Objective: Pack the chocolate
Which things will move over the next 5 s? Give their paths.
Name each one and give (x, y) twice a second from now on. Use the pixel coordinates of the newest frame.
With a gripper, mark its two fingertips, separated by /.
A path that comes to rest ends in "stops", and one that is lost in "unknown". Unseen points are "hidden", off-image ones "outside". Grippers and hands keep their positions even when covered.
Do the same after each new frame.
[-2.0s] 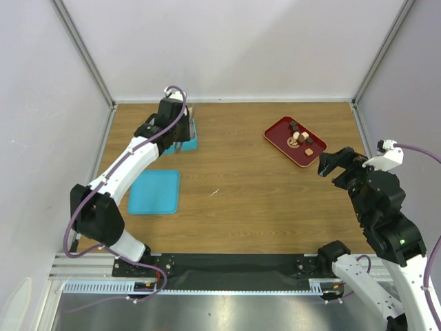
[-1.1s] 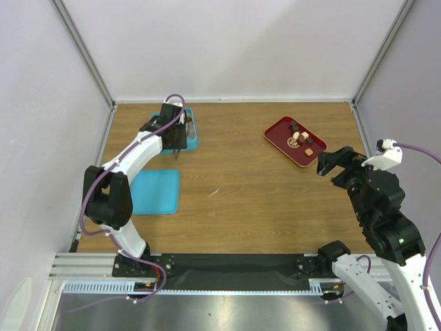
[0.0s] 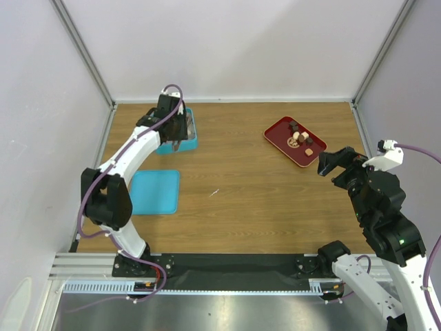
metal tongs: (181, 132) (226, 119) (264, 153) (278, 158) (286, 161) (287, 162) (287, 162) (287, 163) (283, 157) (259, 142) (190, 127)
square caramel chocolate: (309, 152) (309, 152) (309, 152) (309, 152) (309, 152) (309, 152) (309, 152) (308, 151) (304, 144) (277, 125) (199, 103)
robot's left gripper: (177, 136)/(185, 136) (220, 124)/(229, 126) (259, 156)/(267, 160) (273, 161)/(281, 167) (279, 162)/(287, 168) (280, 163)/(288, 169) (282, 163)/(290, 170) (283, 164)/(289, 170) (282, 158)/(288, 163) (256, 142)/(263, 146) (181, 130)/(188, 130)
robot's right gripper: (321, 152)/(346, 162) (325, 151)/(350, 161) (331, 152)/(356, 163) (334, 152)/(359, 162) (334, 152)/(359, 162) (335, 152)/(360, 163) (335, 152)/(361, 163) (336, 152)/(362, 163) (336, 152)/(362, 163) (335, 152)/(361, 162) (328, 151)/(353, 161)

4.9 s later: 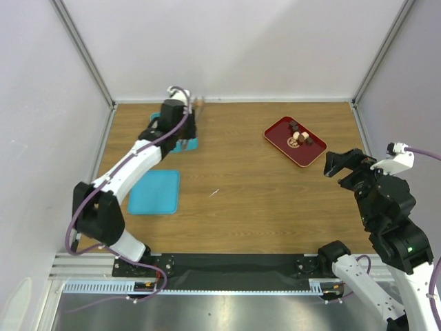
metal tongs: (192, 126) (177, 136) (169, 143) (170, 144) (171, 143) (179, 141) (224, 146) (270, 151) (279, 153) (287, 156) (286, 155)
square caramel chocolate: (199, 103) hidden hidden hidden hidden hidden hidden (173, 133) stops
robot's left gripper: (188, 128)/(196, 128) (164, 143)/(171, 142) (165, 150)/(173, 149) (166, 145)/(174, 144) (167, 145)/(176, 144) (169, 139)/(178, 138) (229, 132)/(238, 135) (264, 152)/(273, 156) (275, 152)/(283, 157) (281, 159)/(289, 164) (281, 157)/(289, 162)

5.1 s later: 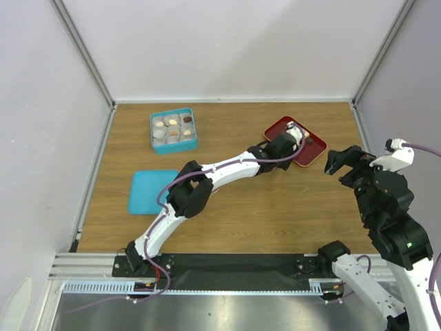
metal tongs: (285, 154) (286, 154) (286, 154) (284, 158) (283, 157) (285, 152) (287, 146) (286, 147) (280, 143) (279, 147) (278, 151)
robot's left gripper: (280, 156)/(288, 161) (280, 154)/(288, 159) (281, 154)/(289, 160) (279, 158)/(287, 162) (278, 159)/(286, 164) (280, 151)/(287, 156) (282, 146)/(290, 151) (281, 145)/(289, 150) (274, 141)/(281, 145) (273, 148)/(281, 152) (270, 152)/(277, 156)
robot's right gripper: (331, 150)/(357, 160) (331, 150)/(358, 160) (332, 150)/(359, 159) (332, 150)/(358, 160) (331, 149)/(358, 159) (330, 150)/(357, 159) (331, 149)/(358, 159) (322, 138)/(347, 148) (330, 124)/(347, 137) (333, 120)/(352, 133) (334, 119)/(352, 132)

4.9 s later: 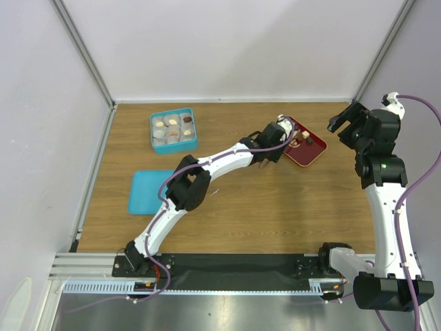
metal tongs: (278, 151) (279, 149) (279, 148) (279, 148) (278, 150) (277, 151) (274, 146) (264, 136) (207, 134) (162, 143) (162, 143)
oval white chocolate: (295, 134) (295, 134) (295, 134) (295, 134) (295, 134) (295, 134) (292, 130) (279, 119) (225, 112) hidden hidden
robot's left gripper: (271, 151)/(279, 155) (271, 152)/(278, 156) (272, 150)/(280, 155) (275, 148)/(282, 152) (273, 148)/(280, 153) (274, 149)/(279, 153) (268, 151)/(273, 154) (265, 137)/(270, 140) (197, 135)/(205, 136) (157, 146)/(164, 145) (158, 148)/(165, 147)
robot's right gripper: (333, 119)/(352, 133) (334, 119)/(352, 132) (334, 119)/(353, 132) (335, 119)/(354, 132) (335, 118)/(355, 132) (337, 119)/(356, 133) (337, 121)/(356, 134) (337, 121)/(356, 134) (324, 125)/(343, 137) (314, 127)/(333, 138) (315, 127)/(334, 138)

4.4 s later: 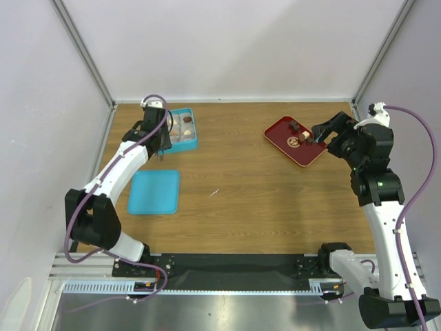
metal tongs: (162, 143) (162, 143) (162, 143) (163, 142) (176, 126) (253, 128) (270, 143) (287, 157) stops
robot's left gripper: (158, 145)/(165, 144) (158, 150)/(165, 149) (157, 144)/(164, 143) (155, 144)/(164, 143) (165, 129)/(175, 129) (249, 131)/(258, 135) (276, 157)/(283, 162) (282, 155)/(290, 160) stops
robot's right gripper: (315, 127)/(333, 138) (315, 127)/(333, 138) (315, 127)/(334, 138) (315, 127)/(335, 138) (318, 127)/(337, 138) (324, 129)/(344, 140) (337, 129)/(358, 141) (339, 129)/(360, 141) stops

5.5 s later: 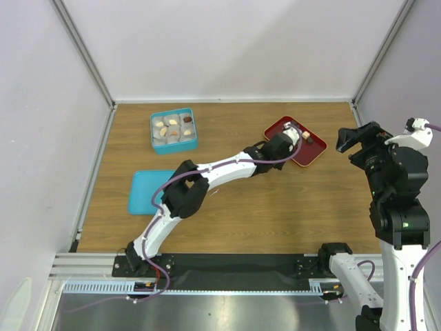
metal tongs: (280, 154) (254, 122) (200, 135) (188, 136) (176, 136) (177, 140) (176, 143) (178, 141) stops
brown chocolate: hidden (272, 94) (210, 109) (196, 113) (182, 114) (186, 122) (185, 130) stops
robot's left gripper: (277, 156)/(282, 159) (249, 125)/(255, 128) (187, 147)/(193, 148) (175, 148)/(181, 148) (174, 139)/(180, 139) (172, 145)/(179, 145) (173, 147)/(179, 147) (177, 142)/(183, 141) (176, 144)/(183, 143) stops
robot's right gripper: (342, 129)/(364, 141) (335, 136)/(356, 148) (320, 142)/(340, 153) (288, 144)/(309, 151) (280, 134)/(300, 143) (271, 135)/(291, 145) (269, 132)/(289, 141) (274, 130)/(294, 140) (277, 129)/(297, 139) stops

